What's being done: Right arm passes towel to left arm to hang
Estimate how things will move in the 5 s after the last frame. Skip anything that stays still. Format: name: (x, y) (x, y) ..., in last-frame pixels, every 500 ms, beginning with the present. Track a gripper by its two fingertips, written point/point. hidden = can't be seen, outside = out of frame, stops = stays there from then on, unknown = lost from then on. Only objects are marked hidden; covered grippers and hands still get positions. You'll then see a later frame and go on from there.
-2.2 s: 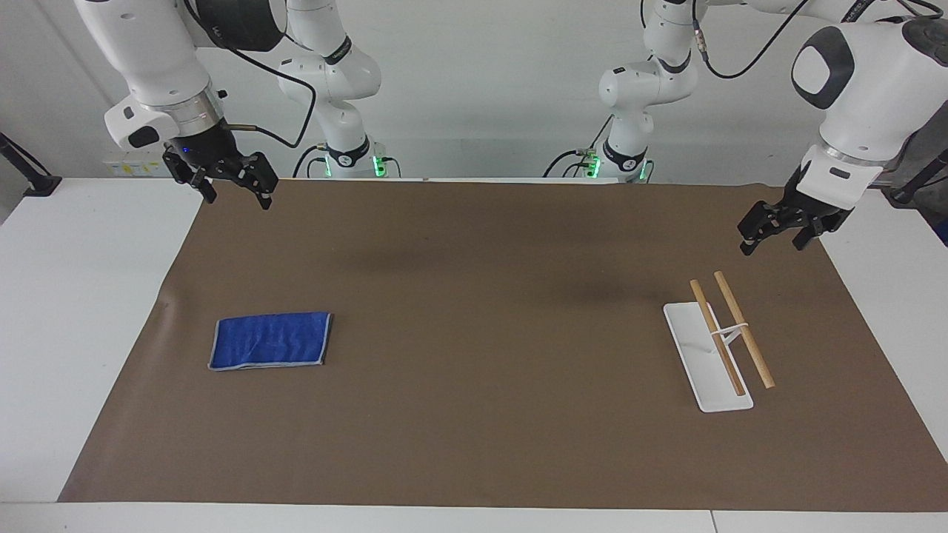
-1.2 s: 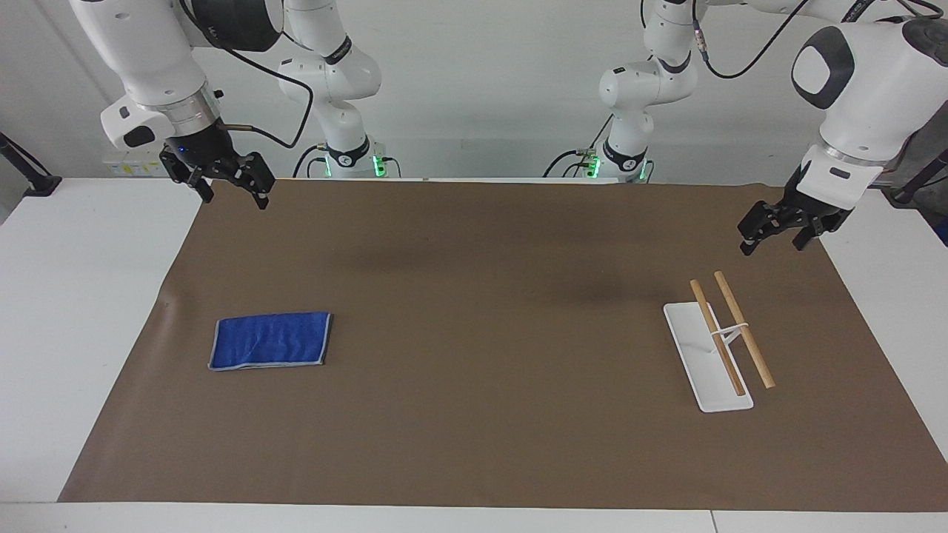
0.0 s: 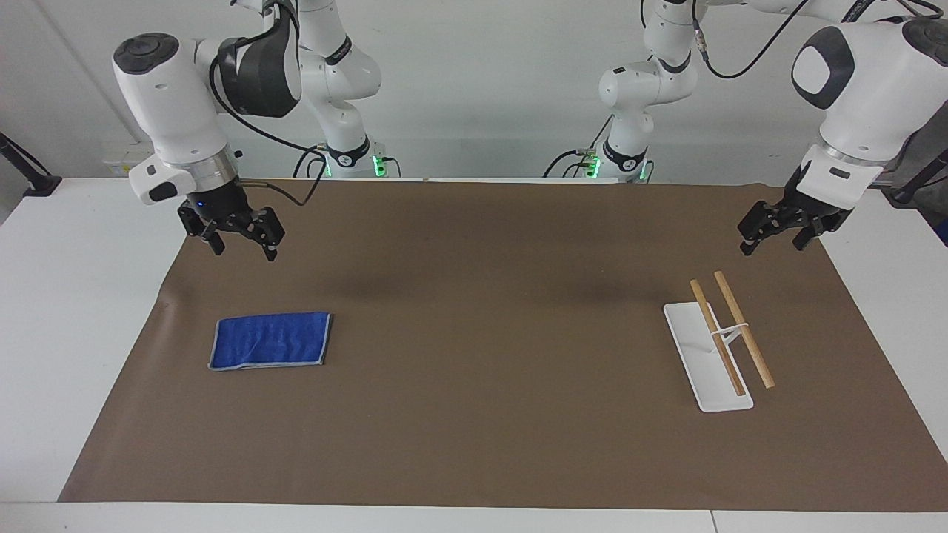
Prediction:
blue towel: (270, 341) (270, 341) (270, 341) (270, 341) (270, 341) (269, 343) (273, 345) (297, 348) (340, 339) (393, 316) (451, 291)
robot's left gripper: (748, 251)/(797, 246) (748, 251)/(797, 246) (748, 251)/(797, 246) (748, 251)/(797, 246) (748, 251)/(797, 246) (743, 250)/(794, 247) (741, 250)/(792, 247) (743, 250)/(793, 247) (728, 259)/(773, 256) (690, 281)/(714, 271) (643, 293)/(647, 276)
robot's right gripper: (222, 253)/(271, 258) (238, 298)/(284, 304) (244, 323)/(287, 327) (246, 338)/(288, 340) (249, 339)/(290, 341) (258, 342)/(284, 344) (270, 344)/(276, 344) (283, 342)/(286, 342) (327, 338)/(329, 339) (380, 310)/(383, 310) (437, 284)/(440, 284)

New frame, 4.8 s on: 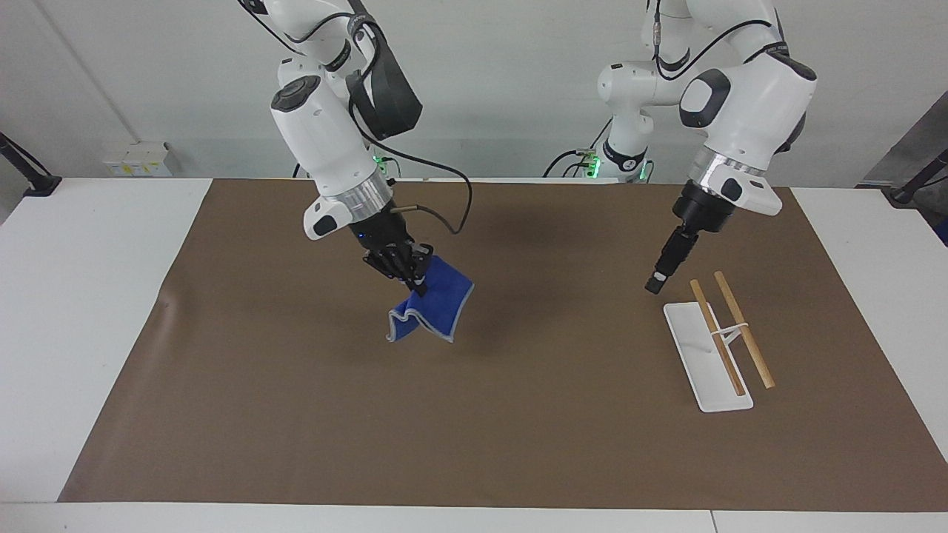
blue towel: (434, 299) (488, 273) (515, 261) (516, 258) (515, 256) (514, 254) (511, 253) (508, 252) (506, 252) (516, 255) (601, 279)
robot's left gripper: (655, 290)/(664, 274) (614, 296)/(608, 278) (570, 284)/(558, 263) (562, 284)/(553, 261) (554, 263)/(550, 241) (544, 248)/(542, 227) (536, 245)/(535, 225) (527, 242)/(528, 231) (526, 238)/(526, 237) (535, 242)/(535, 242) (599, 267)/(599, 267)
robot's right gripper: (417, 294)/(420, 294) (472, 267)/(474, 267) (501, 254)/(504, 254) (502, 254)/(504, 254) (501, 250)/(504, 250) (500, 250)/(503, 249) (498, 248)/(500, 247) (497, 247)/(499, 247) (496, 245)/(499, 245) (493, 246)/(498, 245) (436, 244)/(467, 244)

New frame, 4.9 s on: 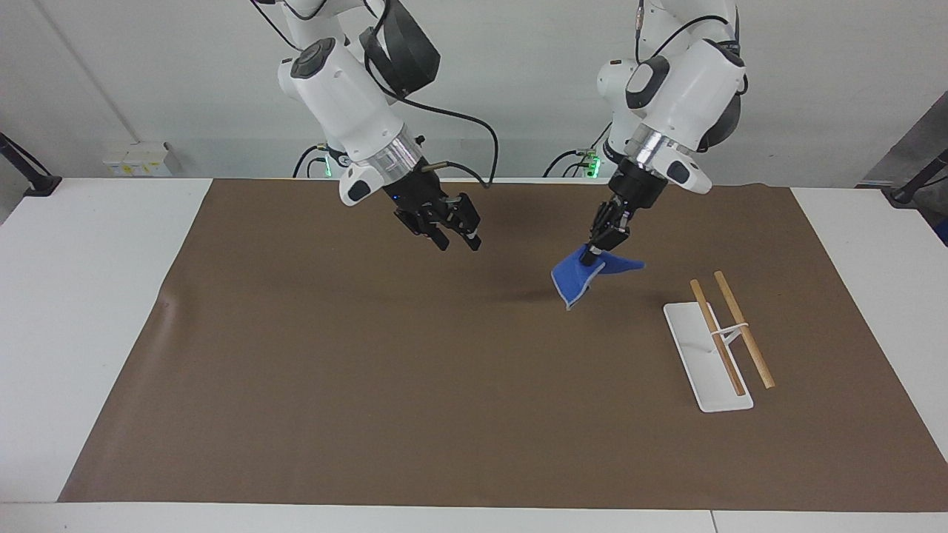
blue towel: (588, 274) (671, 304) (721, 311) (738, 321) (742, 332) (730, 336) (722, 333) stops
robot's left gripper: (585, 262)/(585, 262) (696, 292)/(695, 291) (759, 293)/(758, 292) (796, 309)/(796, 308) (795, 323)/(795, 323) (770, 320)/(770, 320) (756, 317)/(756, 317) (754, 318)/(751, 315) (764, 323)/(749, 302) (772, 312)/(769, 294) (793, 285)/(807, 265)
robot's right gripper: (449, 248)/(476, 247) (382, 229)/(424, 229) (371, 232)/(415, 232) (330, 224)/(376, 226) (271, 212)/(320, 219) (244, 190)/(295, 200) (238, 189)/(289, 200) (226, 188)/(278, 196) (232, 190)/(283, 197) stops

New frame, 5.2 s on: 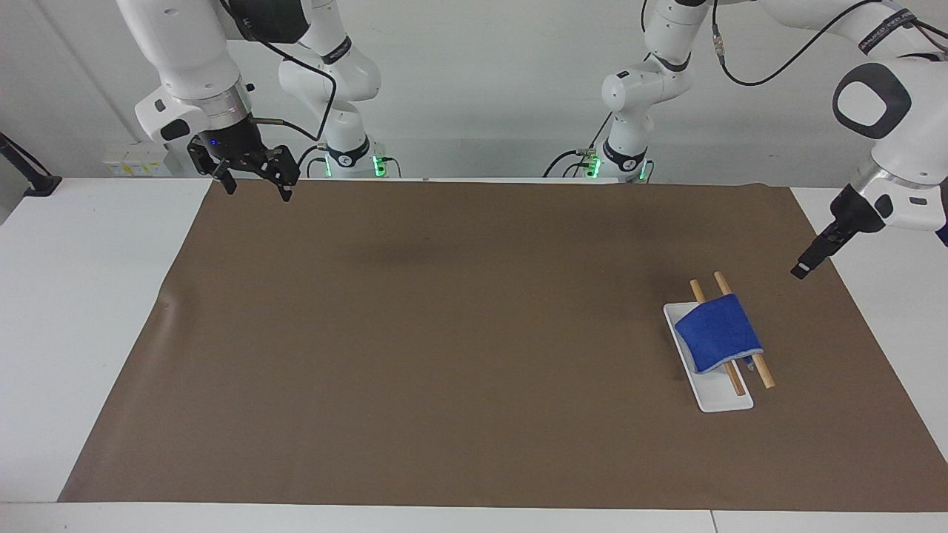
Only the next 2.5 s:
robot's left gripper: (799, 274)/(821, 253) (779, 244)/(815, 230) (759, 229)/(809, 220) (763, 234)/(815, 227) (772, 244)/(825, 237) (771, 252)/(824, 246)

